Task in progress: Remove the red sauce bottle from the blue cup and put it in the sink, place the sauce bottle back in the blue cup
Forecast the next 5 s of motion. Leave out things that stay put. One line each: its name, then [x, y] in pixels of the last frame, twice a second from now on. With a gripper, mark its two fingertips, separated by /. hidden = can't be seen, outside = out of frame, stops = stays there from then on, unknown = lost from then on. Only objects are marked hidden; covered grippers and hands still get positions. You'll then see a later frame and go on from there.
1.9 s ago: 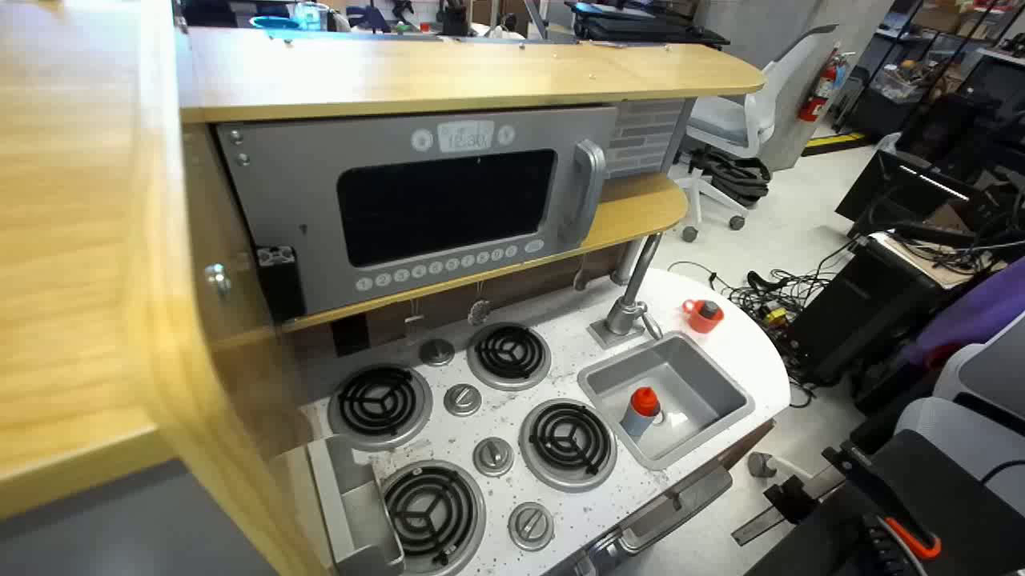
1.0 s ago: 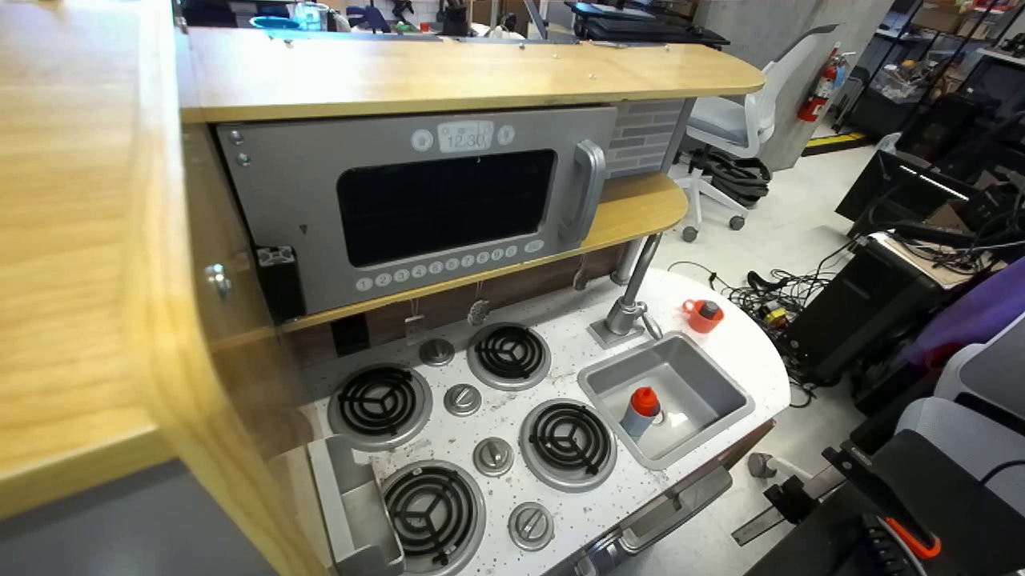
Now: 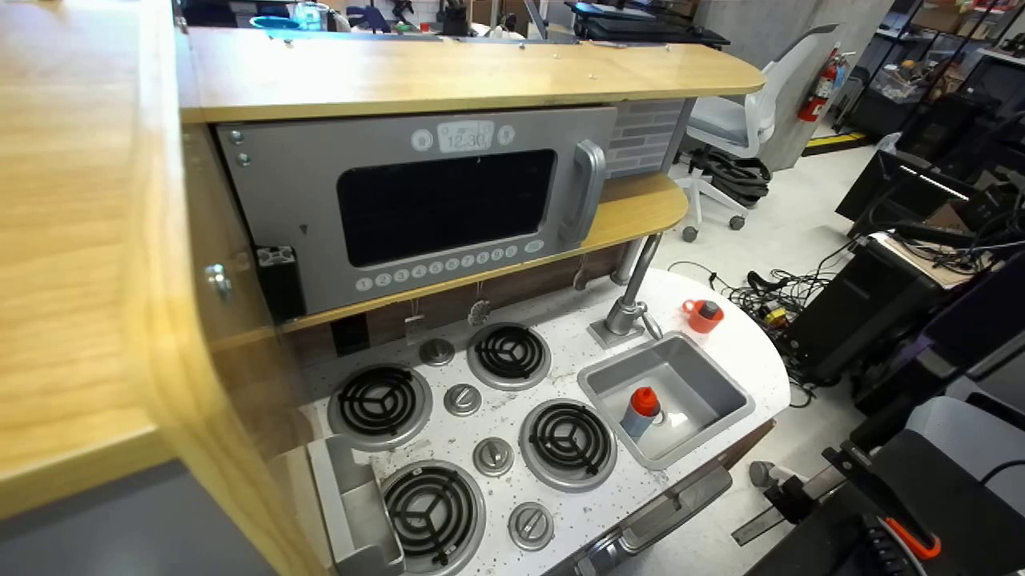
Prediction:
gripper: [967, 368]/[912, 388] [841, 399]/[788, 426] [755, 390]/[710, 415] [693, 385]/[653, 413] [667, 388]/[630, 417] [654, 386]/[619, 414] [655, 383]/[619, 411] [660, 380]/[624, 407] [659, 383]/[624, 406] [652, 393]/[635, 402] [663, 395]/[646, 405]

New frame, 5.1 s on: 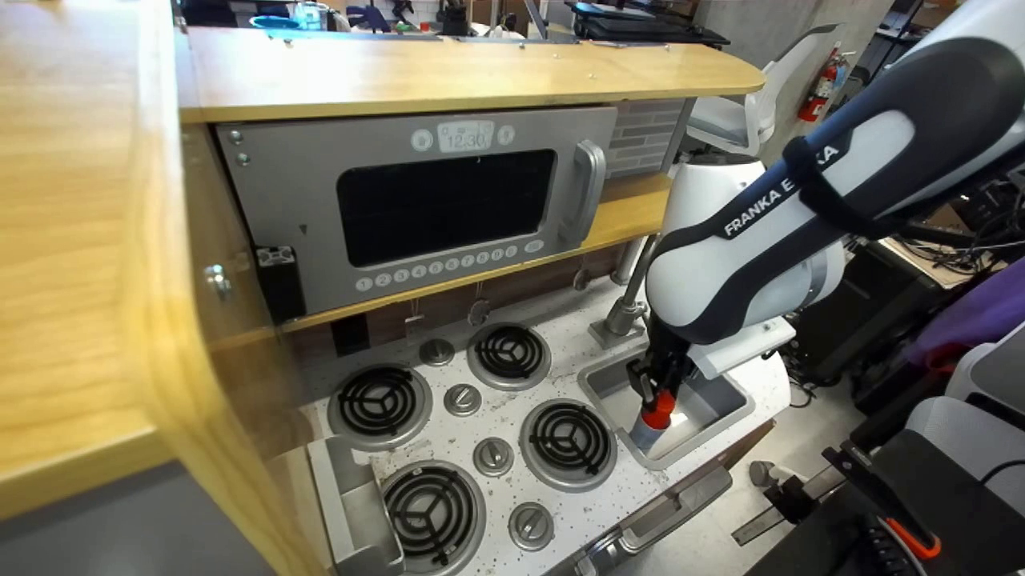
red sauce bottle: [657, 411] [703, 385] [746, 346] [718, 361] [688, 376] [668, 384] stops
gripper: [668, 397]/[651, 407] [719, 366]/[697, 373] [765, 333]/[742, 335] [733, 372]/[711, 372] [706, 362]/[686, 361] [682, 373]/[662, 372] [681, 377]/[645, 376] [690, 386]/[641, 386] [715, 363]/[665, 365] [733, 355]/[685, 369] [721, 361]/[676, 379]

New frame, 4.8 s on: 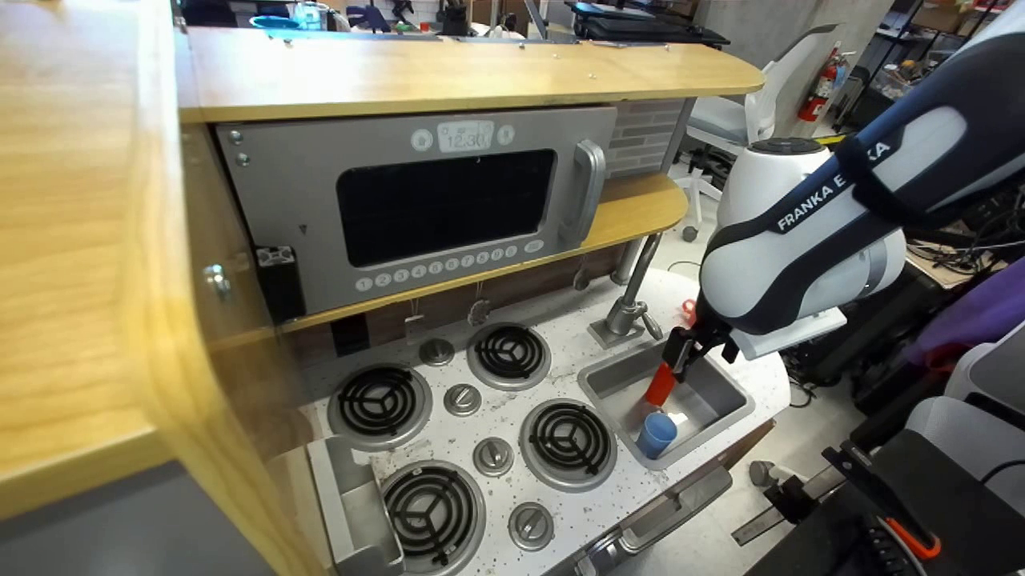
red sauce bottle: [661, 384] [661, 384] [661, 384] [663, 383] [670, 381] [682, 377] [689, 380] [684, 391] [677, 400] [669, 408] [662, 420]
gripper: [726, 359]/[681, 377] [715, 361]/[672, 379] [700, 361]/[658, 381] [684, 368]/[653, 383] [678, 370]/[661, 377] [687, 374]/[669, 381] [706, 367]/[686, 374] [683, 383]/[664, 392] [680, 389]/[662, 400] [677, 397]/[659, 407] [673, 406]/[655, 416]

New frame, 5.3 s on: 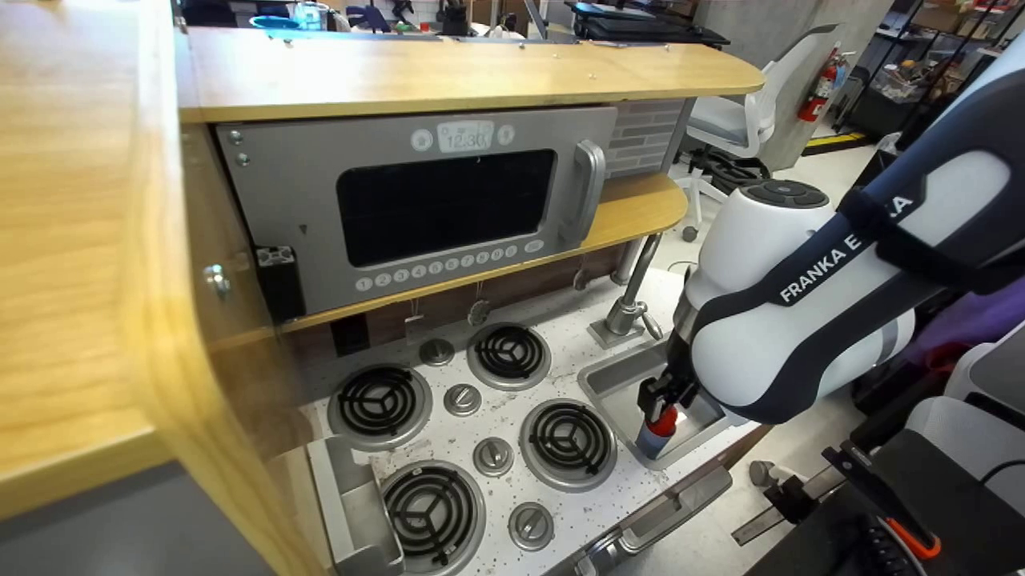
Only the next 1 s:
gripper: [680, 403]/[653, 419] [702, 386]/[658, 410] [764, 430]/[714, 451]

